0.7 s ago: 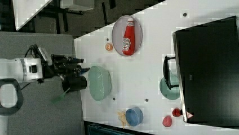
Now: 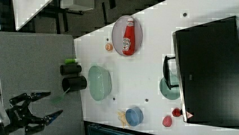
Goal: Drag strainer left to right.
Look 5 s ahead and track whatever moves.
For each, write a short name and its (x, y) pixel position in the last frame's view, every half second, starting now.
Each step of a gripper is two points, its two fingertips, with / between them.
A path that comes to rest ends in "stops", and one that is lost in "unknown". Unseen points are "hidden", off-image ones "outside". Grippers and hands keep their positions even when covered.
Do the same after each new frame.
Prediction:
green oval strainer: (100, 83) (100, 83) (100, 83) (100, 83) (100, 83) (101, 84) (107, 82) (113, 80) (119, 78) (128, 76) (138, 76)
robot gripper: (51, 93)/(63, 111) (65, 90)/(74, 106) (80, 88)/(85, 102) (92, 80)/(95, 94) (102, 76)/(104, 91) (103, 77)/(105, 92) (109, 75)/(111, 90) (116, 72)/(118, 88) (123, 69)/(124, 86) (134, 68)/(135, 86) (145, 67)/(146, 86)

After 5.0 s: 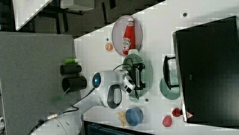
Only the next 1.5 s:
green oval strainer: (137, 76) (143, 78) stops
robot gripper: (145, 67)/(145, 86) (153, 70)/(153, 88) (130, 73)/(133, 90) (95, 77)/(103, 93)

